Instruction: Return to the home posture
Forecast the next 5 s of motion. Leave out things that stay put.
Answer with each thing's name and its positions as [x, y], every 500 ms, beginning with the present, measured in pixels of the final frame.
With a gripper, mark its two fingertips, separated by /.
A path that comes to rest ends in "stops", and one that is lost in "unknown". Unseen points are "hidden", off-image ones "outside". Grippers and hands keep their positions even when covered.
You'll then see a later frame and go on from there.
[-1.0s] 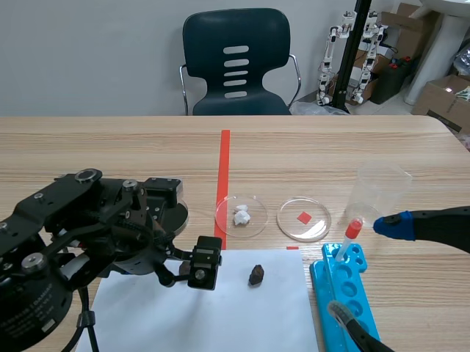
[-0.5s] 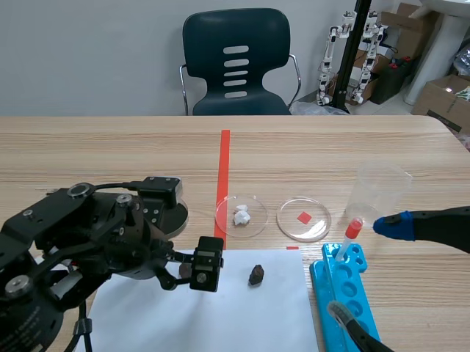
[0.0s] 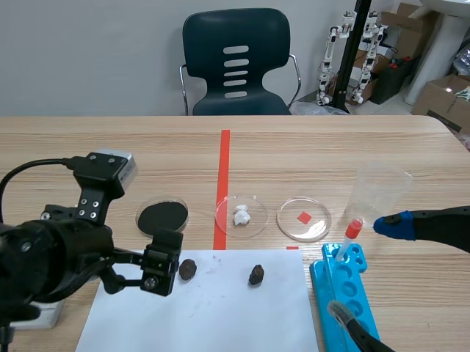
robot's left gripper: [113, 236]/[172, 248] [46, 256]/[114, 282] [12, 272]/[96, 319] [19, 275]/[102, 326] [19, 275]/[102, 326] [20, 274]/[104, 320] [17, 270]/[101, 302] [19, 277]/[103, 318] stops

